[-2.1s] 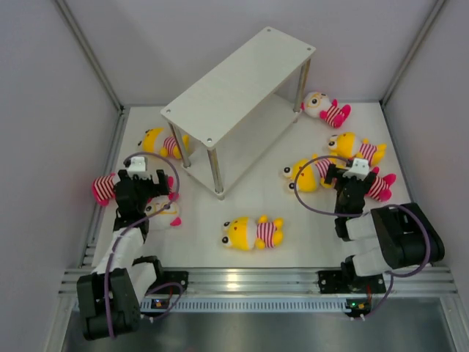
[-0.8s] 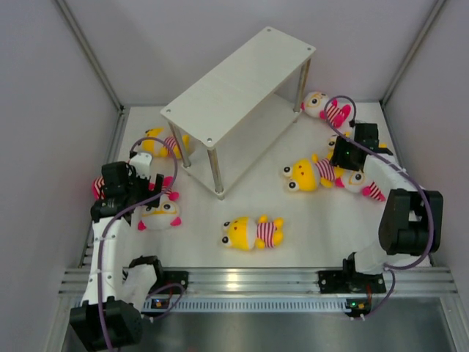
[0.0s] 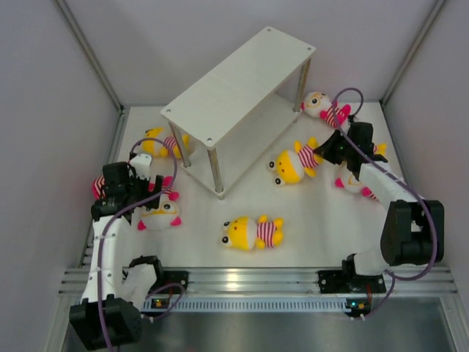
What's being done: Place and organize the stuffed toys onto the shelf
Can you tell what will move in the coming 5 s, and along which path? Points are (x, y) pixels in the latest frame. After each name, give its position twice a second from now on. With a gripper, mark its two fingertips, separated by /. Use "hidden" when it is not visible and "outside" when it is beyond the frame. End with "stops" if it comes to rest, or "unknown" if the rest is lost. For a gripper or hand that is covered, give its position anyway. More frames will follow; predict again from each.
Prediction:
yellow striped plush toy: (295, 164) (273, 127) (270, 113) (267, 105) stops
yellow striped plush toy: (355, 148) (355, 148) (355, 148) (355, 148) (355, 148) (355, 148) (354, 148) (354, 139) (340, 118) (276, 123) (252, 119)
robot's left gripper: (131, 192)/(157, 197) (123, 195)/(150, 200) (123, 197)/(150, 202) (123, 198)/(151, 202) (123, 197)/(151, 202) (127, 195)/(154, 201) (127, 196)/(154, 202) stops
robot's right gripper: (315, 151)/(315, 152) (294, 122)/(294, 122) (285, 117)/(285, 118) (284, 110)/(284, 114) (292, 104)/(304, 120) (389, 142)/(404, 161) (366, 155)/(380, 169) (370, 154)/(371, 154) (359, 123)/(359, 123) (279, 141)/(280, 141) (262, 130)/(262, 131)

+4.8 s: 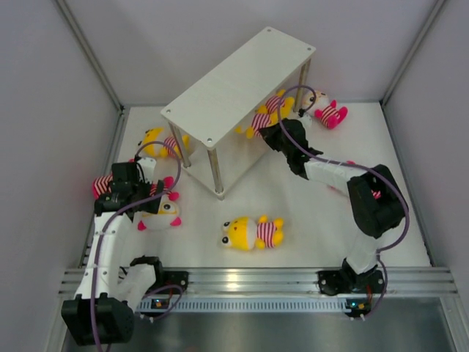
yellow striped plush toy: (163, 144) (163, 144) (163, 144) (163, 144) (163, 144) (163, 144) (163, 144) (163, 142) (167, 141) (180, 133) (184, 131)
robot's left gripper: (127, 198)/(153, 204) (127, 198)/(153, 205) (125, 199)/(152, 205) (122, 170)/(146, 173) (131, 147)/(155, 148) (133, 130)/(156, 128) (137, 129)/(159, 130) (149, 137)/(160, 136) (162, 138)/(162, 138) (178, 126)/(178, 126) (185, 126)/(185, 126)
robot's right gripper: (261, 130)/(262, 131) (262, 130)/(263, 131) (260, 127)/(269, 137) (264, 122)/(274, 131) (271, 116)/(284, 122) (275, 118)/(290, 122) (276, 120)/(291, 124) (278, 122)/(294, 125) (260, 132)/(274, 135) (235, 132)/(243, 138) (210, 124)/(219, 132)

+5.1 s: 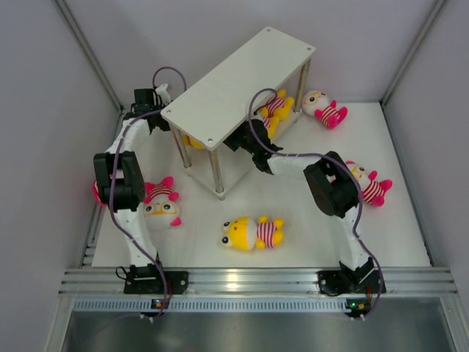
yellow striped plush toy: (185, 131) (187, 132) (191, 135) (207, 141) (227, 144) (236, 142) (239, 139) stops
robot's left gripper: (185, 126)/(185, 125) (187, 125)/(187, 125) (180, 128)/(191, 126) (166, 135)/(180, 133) (158, 136)/(173, 135) (158, 138)/(174, 137) (157, 138)/(173, 138) (154, 145)/(170, 144) (155, 157)/(171, 157) (156, 169)/(172, 169) (153, 169)/(169, 170)
robot's right gripper: (209, 127)/(218, 137) (206, 133)/(214, 141) (213, 142)/(213, 142) (230, 147)/(231, 147) (252, 152)/(252, 152) (258, 148)/(258, 149) (261, 144)/(262, 145) (263, 143)/(273, 150) (278, 173)/(294, 177) (278, 224)/(291, 230) (269, 227)/(274, 230)

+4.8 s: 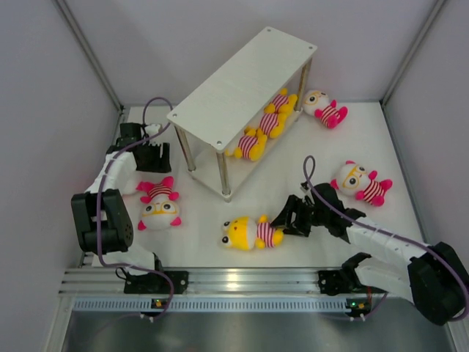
yellow striped plush toy: (252, 233) (252, 228) (262, 179) (254, 147) (227, 152) (216, 163) (214, 167) stops
white and pink plush toy: (324, 109) (324, 109) (324, 109) (324, 109) (324, 109) (324, 109) (324, 109) (324, 109) (324, 109) (330, 92) (341, 65)
robot's left gripper: (155, 169)/(171, 170) (148, 165)/(165, 167) (138, 159)/(156, 160) (139, 159)/(157, 160) (140, 160)/(158, 161) (140, 162)/(158, 163) (141, 162)/(158, 163) (141, 163)/(158, 164) (140, 164)/(158, 166) (137, 165)/(155, 167) (136, 171)/(154, 173)
robot's right gripper: (271, 225)/(282, 230) (275, 221)/(275, 221) (287, 173)/(287, 173) (276, 143)/(276, 143) (244, 146)/(245, 146) (232, 165)/(233, 165) (234, 168)/(241, 170) (270, 141)/(283, 146) (343, 111)/(356, 129) (333, 112)/(341, 128) (340, 119)/(340, 120)

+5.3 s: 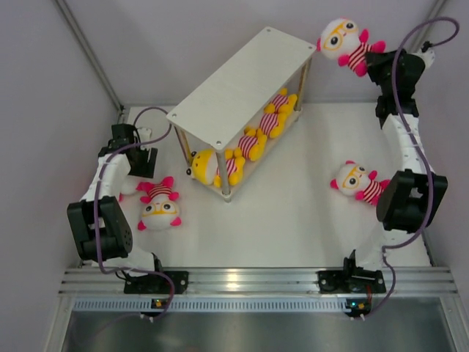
white and pink plush toy: (349, 46) (303, 35) (270, 39) stops
white and pink plush toy: (119, 184) (119, 184) (119, 184) (119, 184) (118, 187) (122, 171) (125, 139) (152, 124) (180, 137) (185, 147) (192, 138)
robot's left gripper: (132, 173)/(151, 176) (133, 178)/(151, 181) (130, 177)/(149, 181) (114, 179)/(135, 181) (126, 177)/(143, 180) (132, 168)/(132, 168) (135, 147)/(135, 147) (147, 126)/(147, 126) (169, 155)/(169, 155) (170, 157)/(170, 157) (172, 154)/(173, 157)
robot's right gripper: (366, 55)/(366, 56) (300, 34)/(301, 35) (289, 43)/(296, 54) (291, 47)/(301, 59) (295, 49)/(308, 58) (299, 51)/(314, 58) (276, 66)/(293, 62) (231, 109)/(239, 88) (207, 139)/(202, 118) (204, 148)/(193, 125) (194, 141)/(194, 141)

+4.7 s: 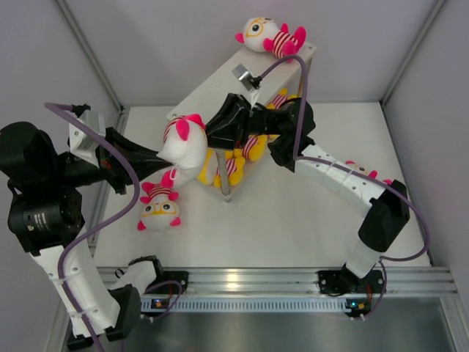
white and pink plush toy: (184, 149) (199, 128) (224, 98) (229, 84) (228, 83) (227, 80) (223, 79) (220, 79) (247, 62) (258, 55) (251, 57)
robot's left gripper: (172, 157)/(172, 157) (162, 132)/(174, 156) (121, 110)/(148, 121) (125, 115)/(151, 123) (127, 121)/(152, 130) (127, 121)/(152, 130) (127, 121)/(152, 130) (129, 122)/(154, 130) (130, 123)/(154, 131) (128, 125)/(153, 133) (128, 126)/(153, 135)
robot's right gripper: (194, 142)/(192, 139) (203, 126)/(203, 126) (254, 91)/(254, 91) (263, 79)/(269, 85) (261, 93)/(280, 76) (251, 89)/(264, 67) (246, 100)/(256, 81) (241, 90)/(247, 80) (266, 74)/(267, 73) (278, 68)/(279, 68) (266, 74)/(274, 71)

